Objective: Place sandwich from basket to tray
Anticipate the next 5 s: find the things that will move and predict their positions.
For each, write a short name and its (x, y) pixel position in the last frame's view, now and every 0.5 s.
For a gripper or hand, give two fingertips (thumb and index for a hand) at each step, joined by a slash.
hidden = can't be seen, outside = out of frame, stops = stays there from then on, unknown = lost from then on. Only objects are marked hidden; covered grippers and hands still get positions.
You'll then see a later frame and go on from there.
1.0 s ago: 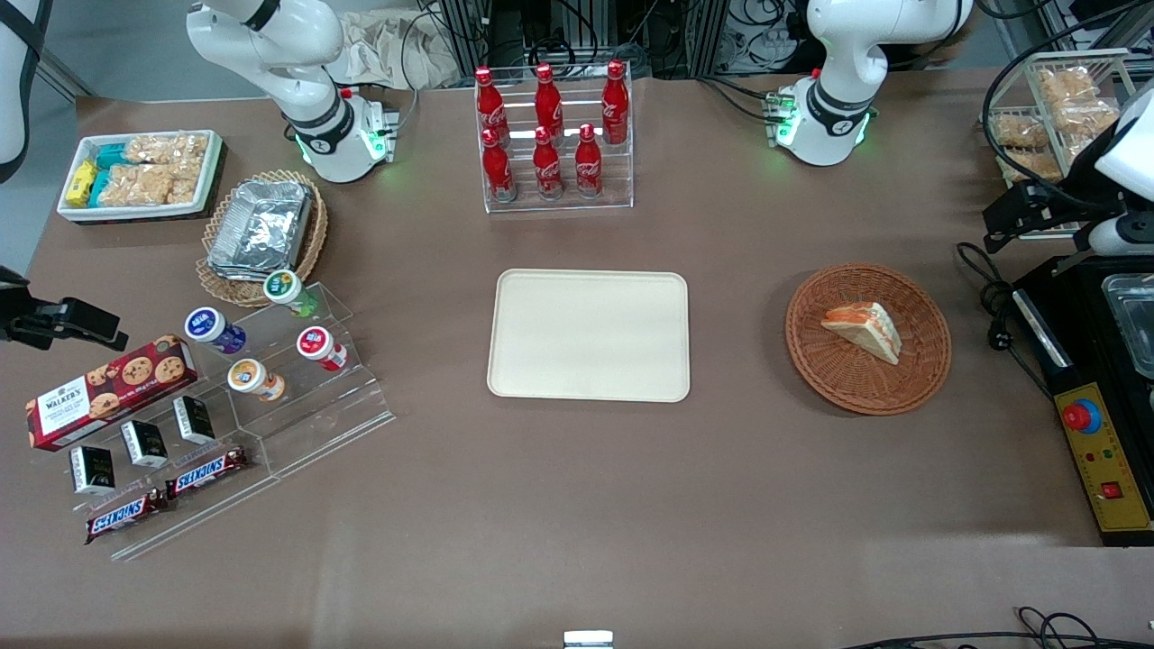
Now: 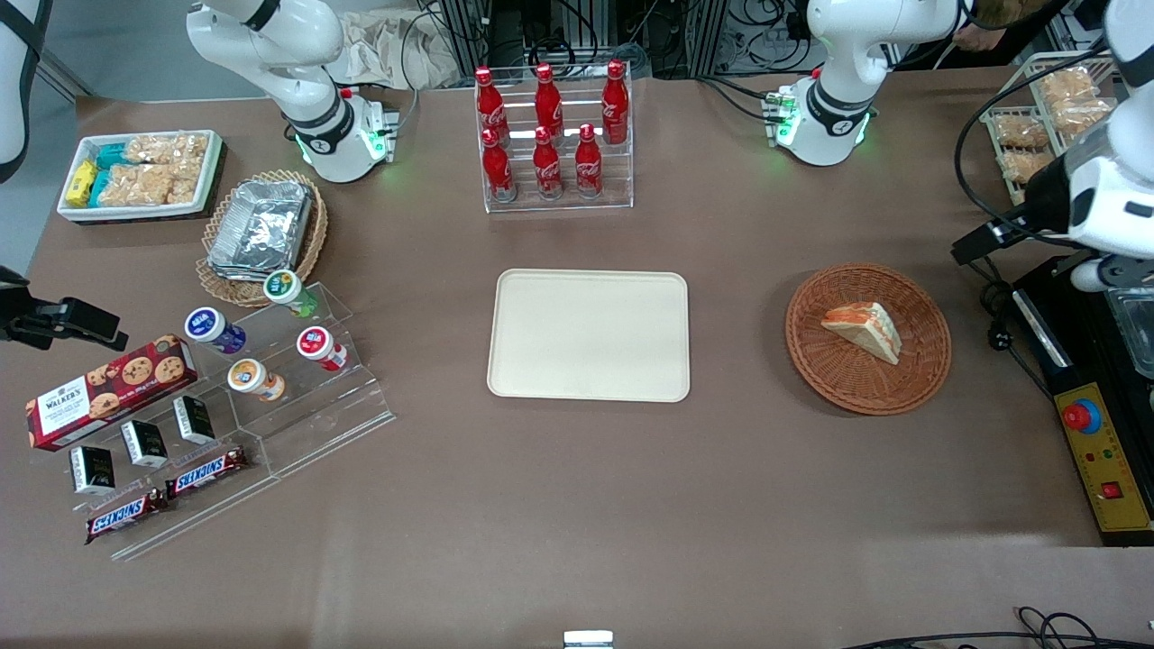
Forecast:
triangular sandwich: (867, 330) (867, 330) (867, 330) (867, 330) (867, 330) (867, 330) (872, 330) (914, 300) (884, 286) (816, 285) (737, 305)
gripper: (957, 261)/(1017, 231) (926, 288)/(968, 256) (894, 328)/(917, 289) (873, 341)/(891, 303) (864, 333)/(880, 296) (861, 336)/(871, 309) (868, 335)/(872, 321) (906, 297)/(913, 288) (911, 255)/(922, 248) (814, 240)/(828, 236) (721, 276)/(734, 274)

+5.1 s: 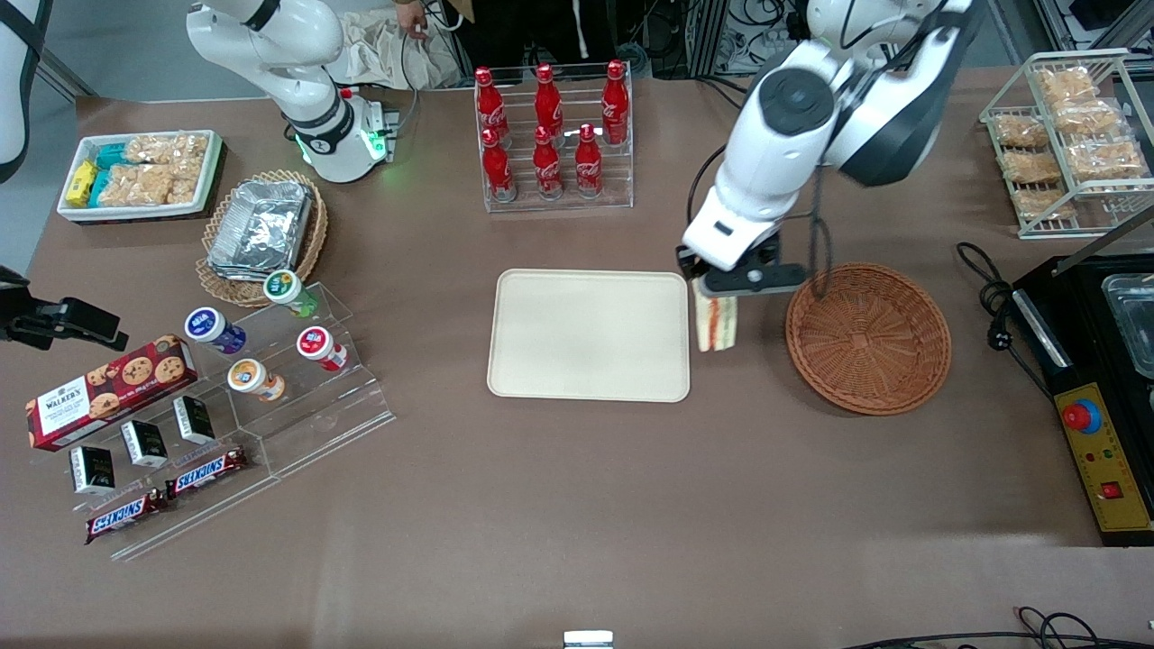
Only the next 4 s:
triangular sandwich: (716, 314) (686, 319) (664, 333) (656, 335) stops
bystander's hand: (424, 27)/(416, 36) (537, 30)/(529, 39) (582, 61)/(574, 73) outside outside (655, 58)/(646, 67) (695, 20)/(687, 29) (664, 12)/(656, 21) (689, 23)/(680, 32)
gripper: (704, 286)/(716, 285) (675, 297)/(686, 297) (657, 314)/(668, 315) (644, 319)/(659, 321) (629, 318)/(675, 325) (640, 324)/(692, 322) (688, 305)/(750, 289) (830, 289)/(898, 272) (950, 253)/(1026, 246)

